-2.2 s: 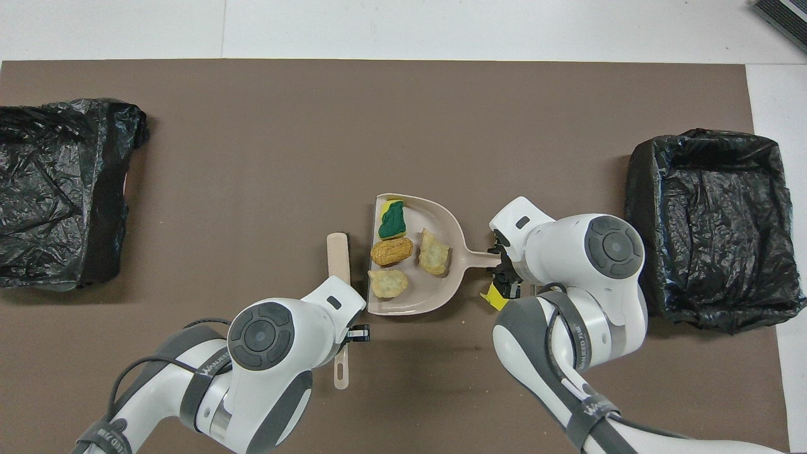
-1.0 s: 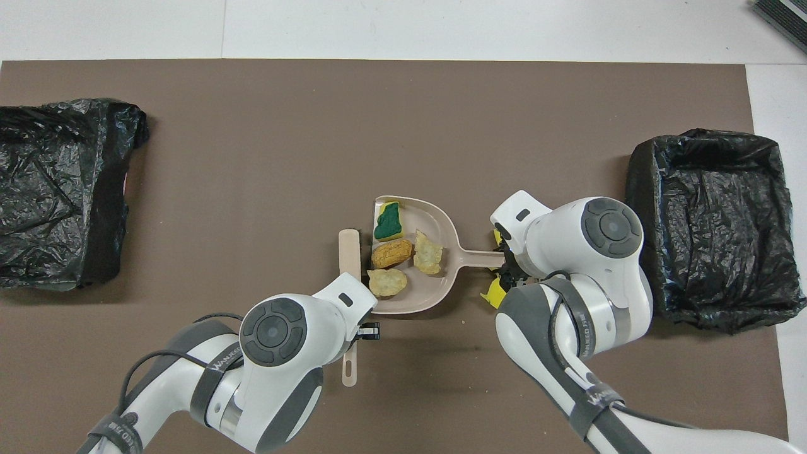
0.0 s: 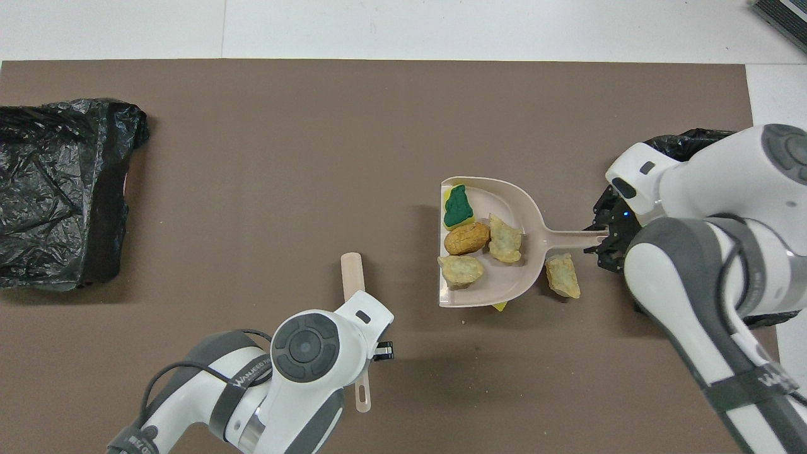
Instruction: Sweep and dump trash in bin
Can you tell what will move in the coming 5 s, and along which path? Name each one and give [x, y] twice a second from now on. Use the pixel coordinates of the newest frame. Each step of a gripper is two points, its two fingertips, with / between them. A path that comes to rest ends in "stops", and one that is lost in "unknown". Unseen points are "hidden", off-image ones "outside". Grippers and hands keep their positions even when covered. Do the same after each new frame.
beige dustpan: [502, 241] [603, 238] [702, 238] [759, 238] [787, 239] [796, 228] [800, 225] [802, 223] [765, 209] [698, 185] [645, 171]
beige hand brush: [357, 332] [385, 375] [398, 404] stops
green and yellow sponge chunk: [456, 207] [551, 201] [646, 198] [706, 199] [731, 202] [726, 191] [718, 187] [711, 188] hidden hidden [715, 187]
orange-brown nugget: [467, 238] [563, 235] [660, 234] [716, 235] [729, 234] [690, 215] [675, 208] [675, 208] hidden hidden [675, 208]
pastry piece with striped crust: [504, 240] [601, 236] [699, 236] [758, 238] [772, 237] [728, 226] [702, 224] [696, 226] hidden hidden [696, 226]
pale rounded food piece: [460, 270] [556, 268] [651, 266] [704, 267] [725, 272] [713, 282] [707, 286] stops
robot's left gripper: [366, 351]/[353, 353] [402, 406]/[389, 407] [409, 435]/[396, 435] [408, 435]/[395, 436] [408, 434]/[395, 435] [426, 414]/[383, 419] [375, 319]/[322, 318] [279, 238]/[217, 238] [144, 224]/[72, 222] [95, 208]/[23, 209] [74, 206]/[2, 207]
robot's right gripper: [584, 233]/[585, 249] [684, 221]/[686, 239] [800, 235]/[802, 254] outside outside outside outside outside outside outside [747, 165]/[746, 184]

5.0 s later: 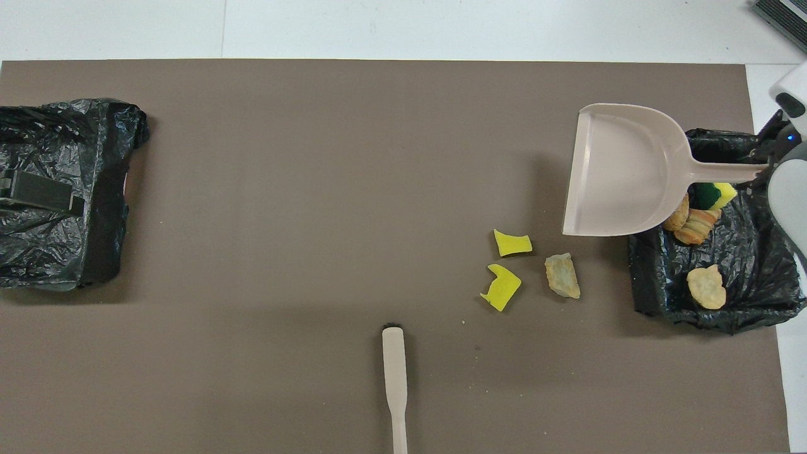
beige dustpan: [642, 170] [565, 158] [456, 147] [383, 138] [381, 135] [390, 157] [381, 177] stops
robot's left gripper: [73, 206]/[1, 207] [62, 230]/outside [53, 239]/outside [59, 240]/outside [69, 241]/outside [69, 241]/outside [65, 241]/outside [61, 241]/outside [67, 241]/outside [69, 242]/outside [249, 221]/[186, 219]
robot's right gripper: [744, 165]/[743, 184] [667, 159]/[664, 178] [519, 168]/[511, 185] [451, 181]/[442, 194] [433, 196]/[419, 205] [410, 224]/[394, 226] [401, 239]/[372, 240] [435, 224]/[386, 223] [558, 190]/[501, 189] [661, 184]/[604, 172] [634, 235]/[577, 222]

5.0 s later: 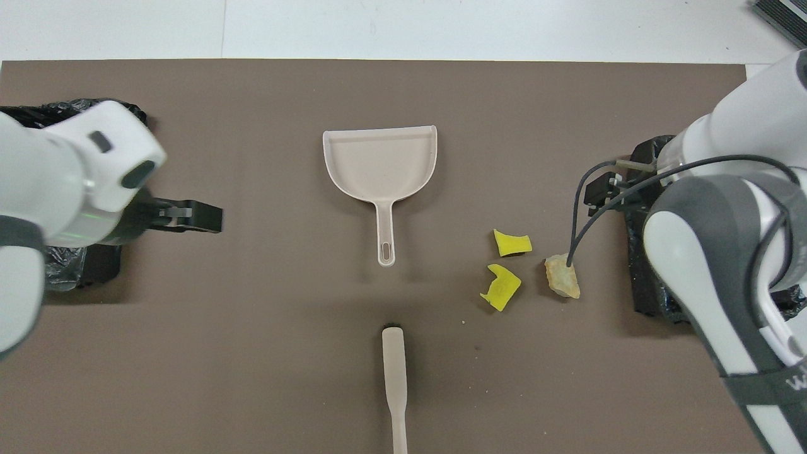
beige dustpan: [381, 177] [381, 177] [381, 177] [381, 177] [381, 177] [376, 169] [369, 170] [361, 195] [355, 218] [354, 235] [351, 250]
beige hand brush: [396, 402] [396, 402] [396, 402] [396, 402] [396, 402] [396, 402] [396, 402] [396, 402] [396, 402] [397, 402] [416, 391]
robot's left gripper: [231, 221]/[165, 219] [361, 220]/[310, 221] [390, 214]/[342, 219] [404, 227]/[358, 230] [398, 231]/[362, 234] [376, 229]/[361, 228] [342, 229]/[327, 221] [308, 234]/[299, 220] [286, 236]/[283, 221] [282, 249]/[280, 233] [277, 263]/[276, 247]
robot's right gripper: [643, 228]/[586, 215] [585, 277]/[530, 267] [608, 269]/[554, 259] [601, 276]/[548, 266] [570, 298]/[517, 289] [554, 317]/[501, 309] [492, 360]/[438, 358] [447, 427]/[394, 429] [427, 438]/[391, 441] [413, 443]/[395, 445] [423, 432]/[409, 433]

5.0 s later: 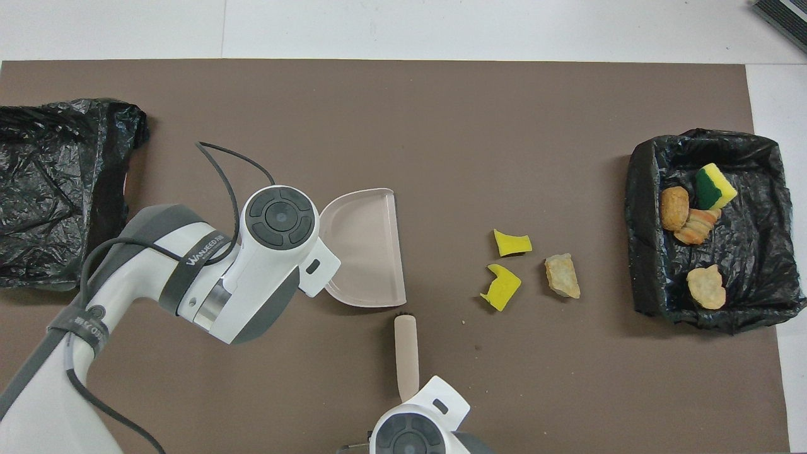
beige hand brush: [409, 396] [491, 335] [571, 298] [598, 302] [546, 314] [492, 306] [412, 305] [424, 313] [462, 301] [450, 285] [413, 303]
small yellow sponge scrap: [512, 242] [512, 242] [512, 242] [512, 242] [505, 240] [475, 232] [432, 216] [426, 214] [425, 214] [417, 215] [345, 263]
notched yellow sponge scrap: [501, 288] [501, 288] [501, 288] [500, 288] [490, 288] [454, 291] [378, 288] [368, 289] stops
pale angular bread piece: [562, 275] [562, 275] [562, 275] [556, 276] [522, 277] [474, 268] [395, 266] [386, 267] [386, 267] [386, 267] [381, 272]
robot's left gripper: [277, 262]/[276, 246] [278, 270]/[277, 254] [287, 269]/[286, 253] [289, 272]/[287, 256] [289, 275]/[287, 260] [289, 279]/[286, 263] stops
robot's right gripper: [419, 436]/[405, 437] [495, 374]/[480, 372] [584, 326]/[569, 324] [625, 333]/[612, 334] [554, 350]/[541, 349] [496, 342]/[484, 339] [407, 340]/[394, 337] [417, 353]/[404, 350] [490, 333]/[476, 334] [487, 299]/[474, 302] [434, 334]/[422, 337]

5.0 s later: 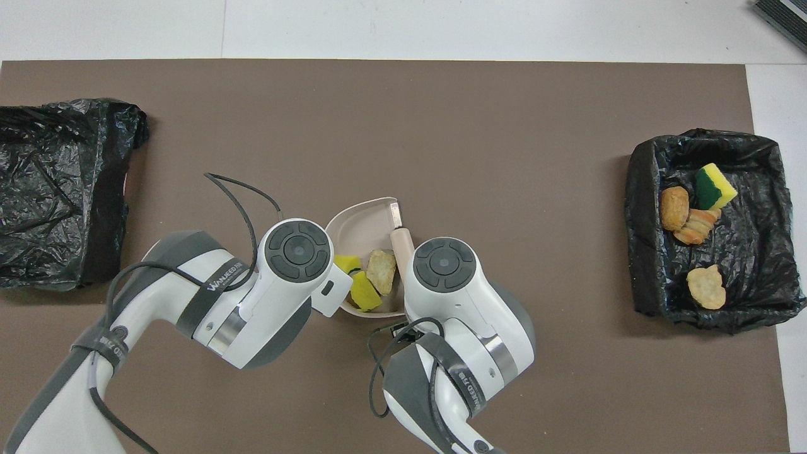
beige dustpan: [359, 259] [356, 259] [325, 245] [224, 232] [119, 211] [14, 196] [0, 190] [0, 187] [0, 181] hidden hidden
beige hand brush: [412, 301] [420, 316] [460, 323] [394, 372] [387, 371] stops
small yellow sponge scrap: [345, 264] [343, 261] [316, 243] [214, 231] [109, 213] [10, 199] hidden hidden hidden hidden [0, 190]
notched yellow sponge scrap: [363, 290] [356, 289] [325, 274] [224, 267] [124, 251] [11, 246] hidden hidden hidden hidden [0, 237]
pale angular bread piece: [381, 271] [381, 277] [358, 264] [263, 258] [164, 240] [39, 230] [3, 221] hidden [0, 203] [56, 191] [68, 188]
robot's left gripper: [287, 282]/[284, 267] [284, 279]/[282, 264] [247, 258]/[246, 241] [131, 250]/[131, 230] [12, 238]/[10, 217] outside outside outside outside outside outside
robot's right gripper: [438, 331]/[425, 335] [443, 351]/[430, 355] [483, 366]/[469, 369] [411, 410]/[397, 412] [403, 403]/[386, 405] [434, 367]/[381, 370] [521, 289]/[461, 300] [639, 222]/[578, 233] [714, 200]/[649, 209] [753, 203]/[687, 203] [753, 210]/[687, 209]

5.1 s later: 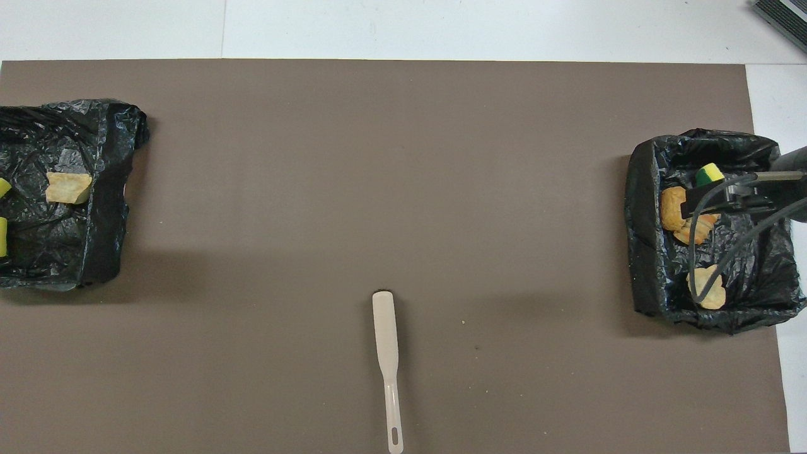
beige dustpan: hidden hidden [56, 143] [164, 123] [259, 118] [317, 118] [348, 123] [364, 144] [367, 150] stops
robot's left gripper: outside outside outside [92, 179]/[80, 163] [235, 190]/[220, 182] [314, 186]/[297, 184] [352, 187]/[335, 187] [367, 200]/[350, 200] [370, 202]/[345, 202] [358, 178]/[310, 177] [276, 144]/[221, 141]
robot's right gripper: [752, 210]/[686, 209] [752, 210]/[686, 210] [751, 211]/[685, 210] [768, 211]/[700, 210] [799, 218]/[727, 215] [791, 217]/[720, 215] stops

